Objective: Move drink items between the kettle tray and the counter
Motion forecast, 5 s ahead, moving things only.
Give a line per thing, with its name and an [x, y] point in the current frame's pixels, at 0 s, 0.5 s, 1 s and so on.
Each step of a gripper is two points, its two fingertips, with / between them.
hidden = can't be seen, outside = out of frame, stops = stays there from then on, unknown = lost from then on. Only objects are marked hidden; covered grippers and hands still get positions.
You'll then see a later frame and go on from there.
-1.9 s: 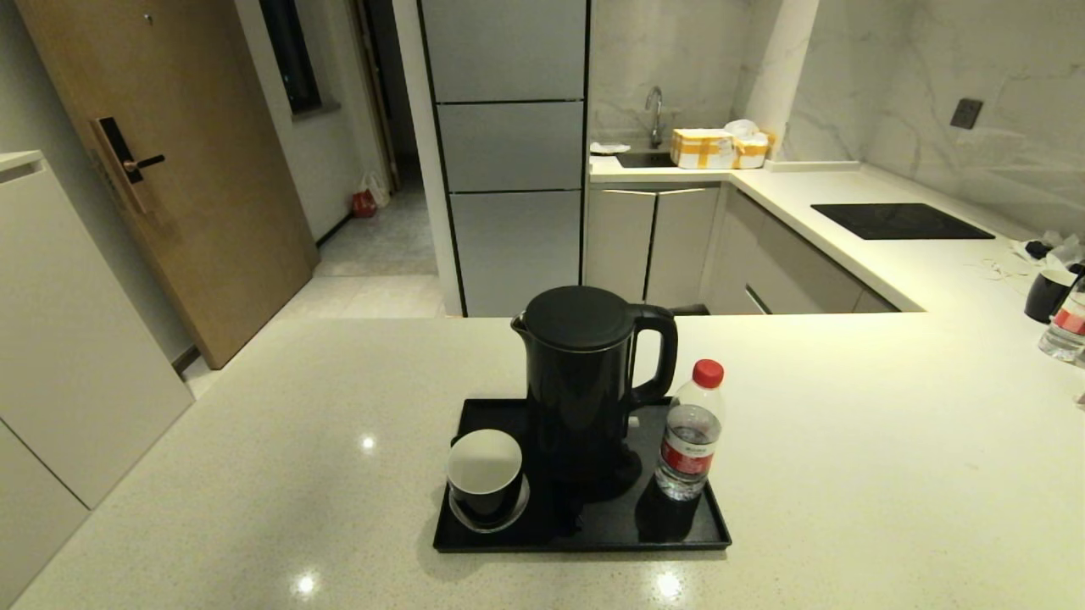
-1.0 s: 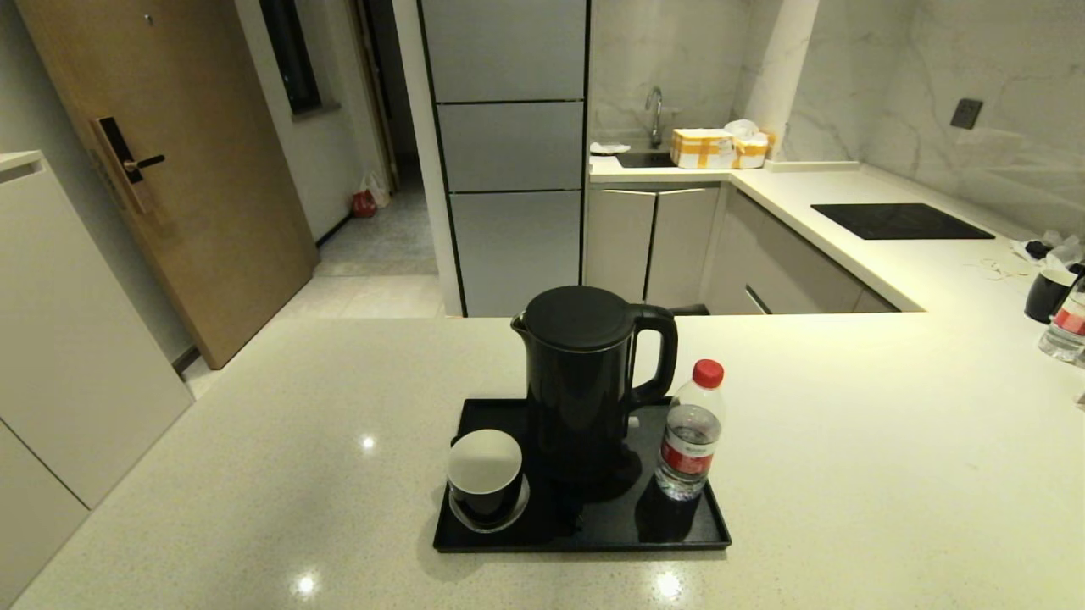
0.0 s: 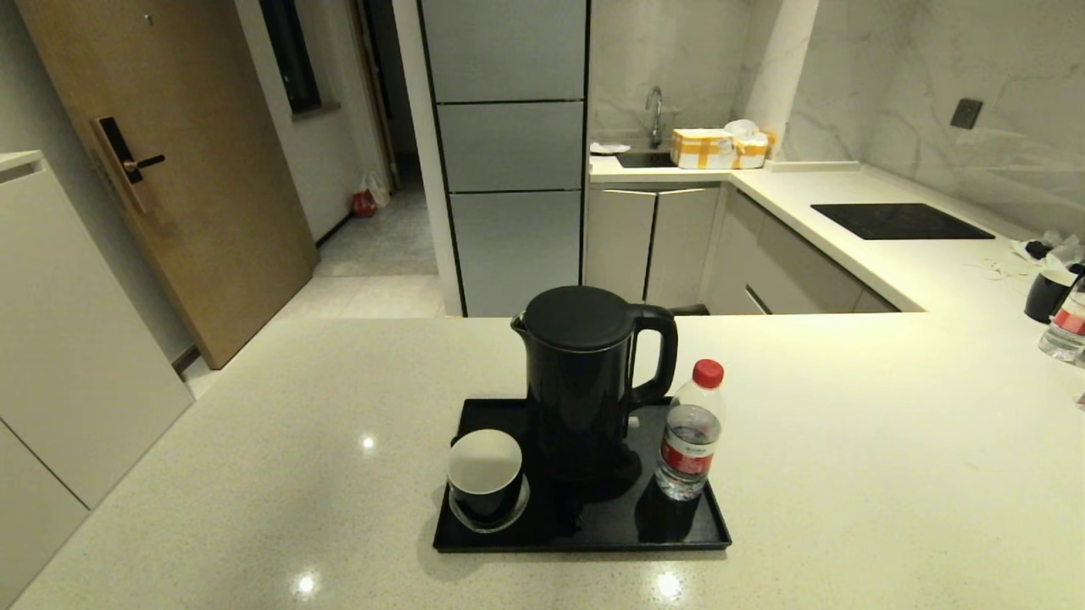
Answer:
robot's left gripper: outside outside [119, 581]/[123, 583] [303, 607]/outside [406, 558]/[408, 561] [457, 530]/[459, 532] [445, 553]/[455, 560] [421, 537]/[470, 568] [437, 489]/[502, 519] [446, 489]/[516, 523] [442, 473]/[515, 502]

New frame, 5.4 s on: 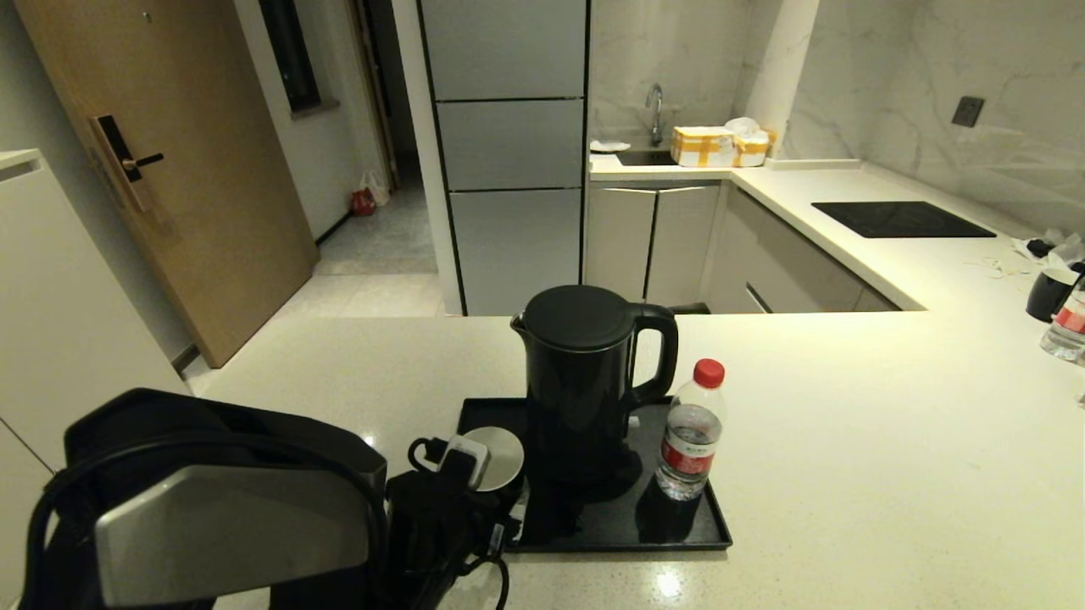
black mug with white interior: [487, 471] [480, 461] [474, 451] [455, 445] [413, 450] [371, 454] [364, 458] stops
robot's left gripper: [445, 469]/[517, 497] [448, 466]/[519, 493] [450, 465]/[512, 488] [428, 440]/[493, 458] [335, 430]/[404, 435] [330, 460]/[396, 462] [331, 478]/[400, 482] [325, 486]/[400, 490] [311, 510]/[392, 517] [314, 507]/[395, 524] [300, 427]/[309, 428]

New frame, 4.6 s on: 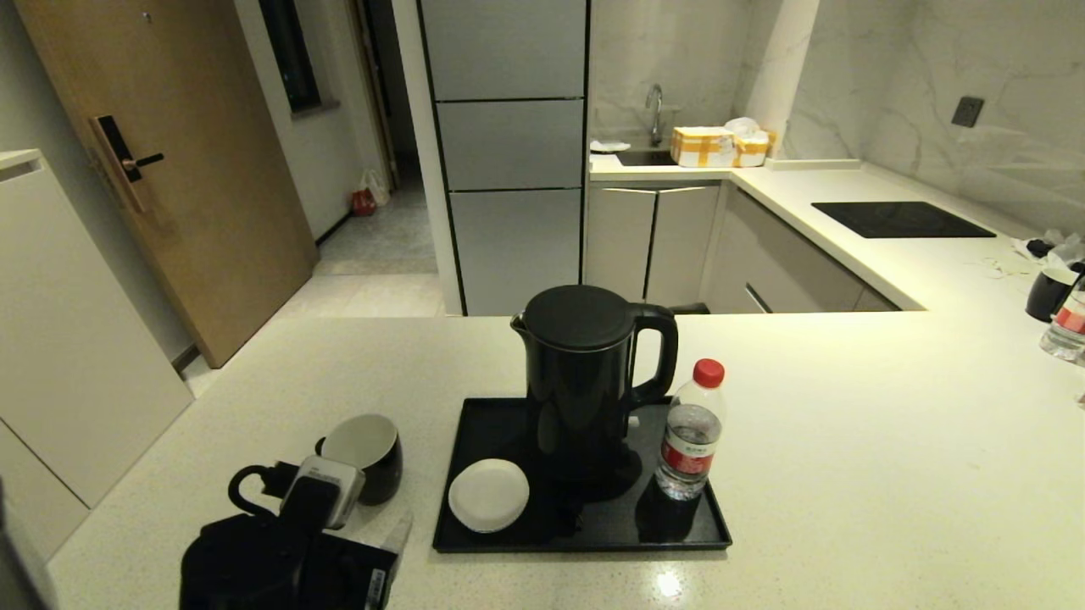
robot's left gripper: [328, 499]/[396, 517] [272, 378]/[277, 378] outside outside outside stops
robot's right gripper: outside outside outside outside outside outside outside outside [1046, 573]/[1048, 572] [841, 517]/[843, 516] [729, 477]/[730, 476]

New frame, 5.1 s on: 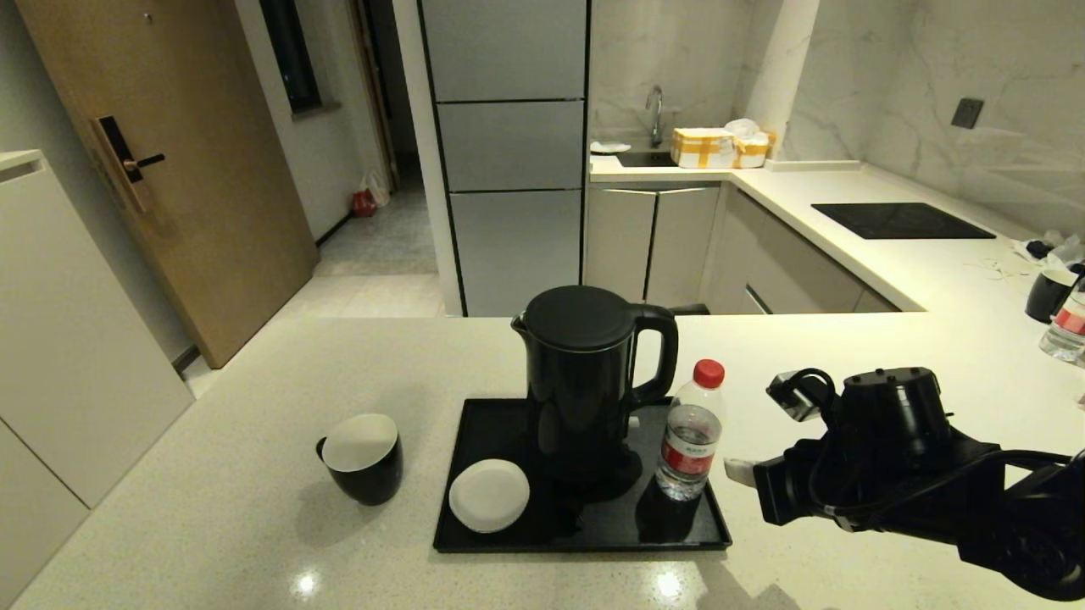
water bottle with red cap: [690, 432] [690, 432] [689, 432] [688, 432] [687, 432] [686, 426] [702, 419] [779, 389] [844, 403] stops
robot's right gripper: [726, 476]/[728, 475] [721, 476]/[729, 472] [702, 482]/[742, 465] [679, 467]/[729, 447] [655, 454]/[708, 433] [657, 447]/[696, 432] [678, 440]/[705, 431] [755, 405]/[787, 402] [816, 408]/[851, 411] [812, 429]/[858, 433] [803, 435]/[864, 439]

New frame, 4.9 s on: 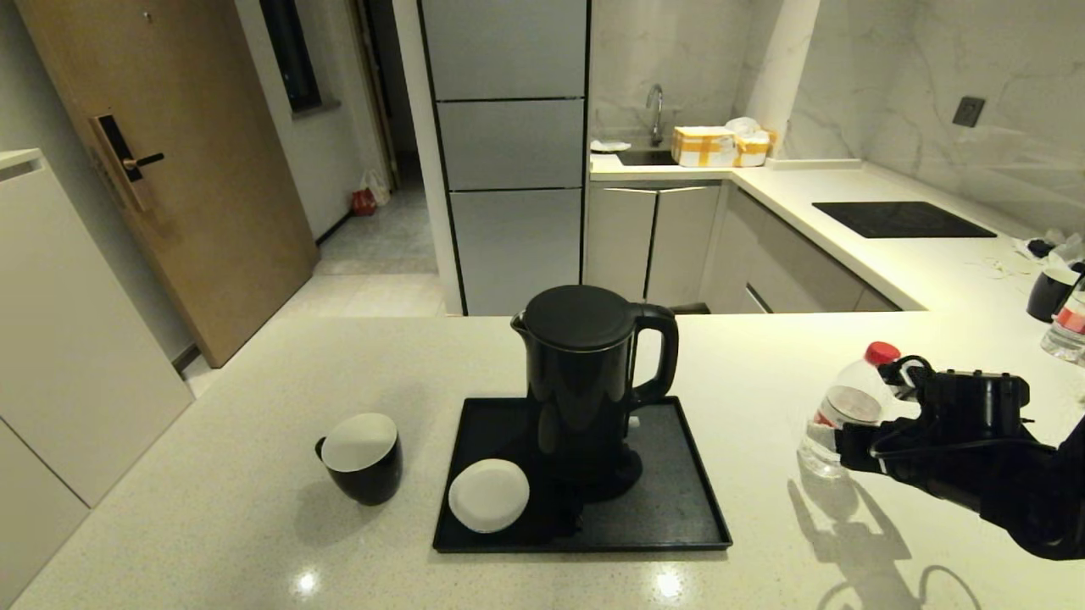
robot's right gripper: [803, 433]/[861, 437] [827, 435]/[898, 440] [879, 437]/[959, 439] [917, 508]/[992, 483] [793, 461]/[827, 446] [722, 407]/[724, 407] [680, 398]/[704, 394] [659, 396]/[708, 387] [649, 361]/[709, 355] [646, 363]/[710, 357] [635, 344]/[700, 340]

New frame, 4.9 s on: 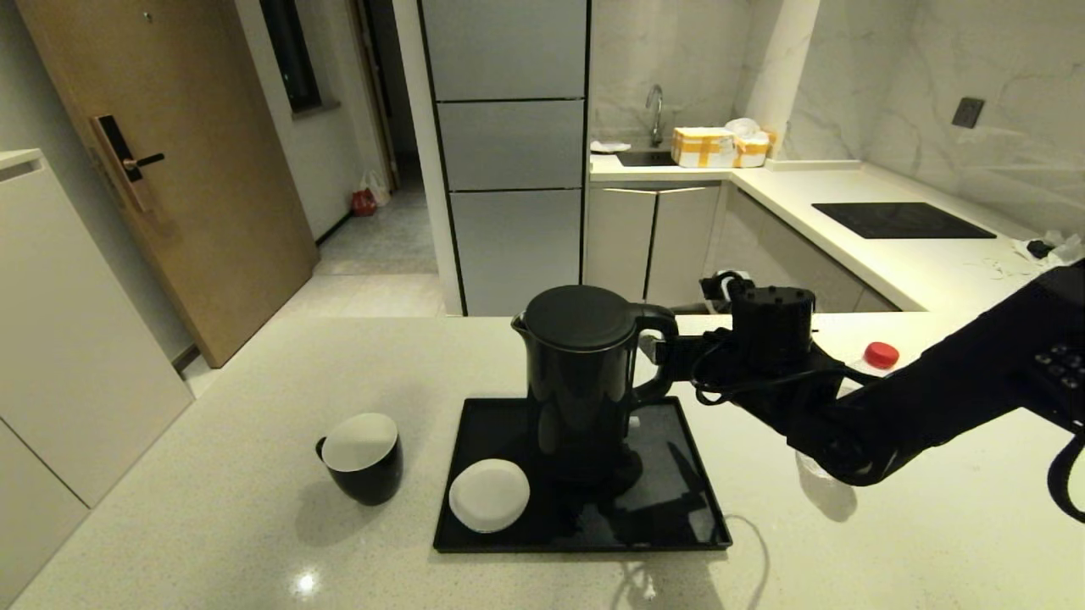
black electric kettle: [587, 383] [587, 383] [594, 382] [602, 381] [609, 373] [627, 339] [750, 332] [899, 331] [1048, 330] [1048, 366] [1040, 372]
robot's right gripper: [637, 342]/[702, 339] [629, 357]/[693, 353] [638, 359]/[684, 356] [655, 359]/[669, 358] [662, 345]/[677, 345] [681, 315]/[697, 315] [779, 277]/[799, 278] [999, 240]/[1029, 244] outside outside outside

